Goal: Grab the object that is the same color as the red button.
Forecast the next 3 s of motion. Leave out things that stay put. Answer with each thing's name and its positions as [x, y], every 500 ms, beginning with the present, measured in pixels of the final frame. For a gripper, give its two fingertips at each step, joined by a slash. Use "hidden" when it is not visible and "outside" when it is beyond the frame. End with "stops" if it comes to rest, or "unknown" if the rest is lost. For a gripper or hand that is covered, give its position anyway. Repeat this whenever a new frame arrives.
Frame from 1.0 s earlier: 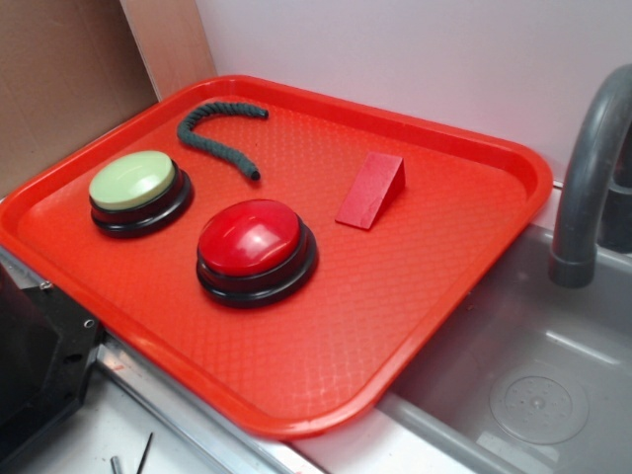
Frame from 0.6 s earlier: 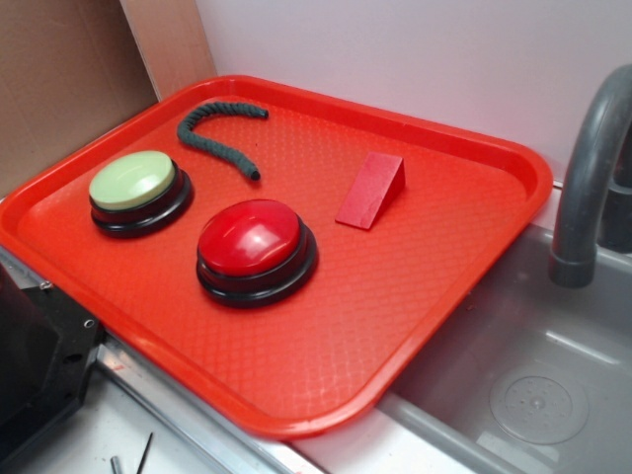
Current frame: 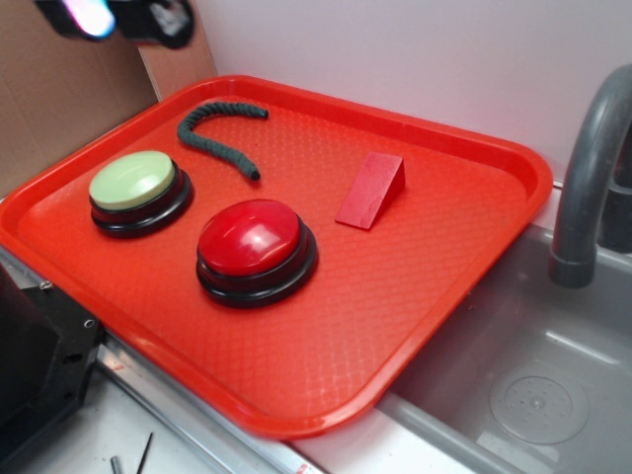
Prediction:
red wedge block: [372, 190] [372, 190] [372, 190] [370, 189] [369, 189] [365, 132] [338, 6]
robot's right gripper: [117, 43]/[182, 46] [259, 107]/[338, 106] [331, 153]/[409, 156] [339, 174]/[413, 180] [355, 186]/[409, 189] [351, 149]/[407, 152] [324, 13]/[389, 3]

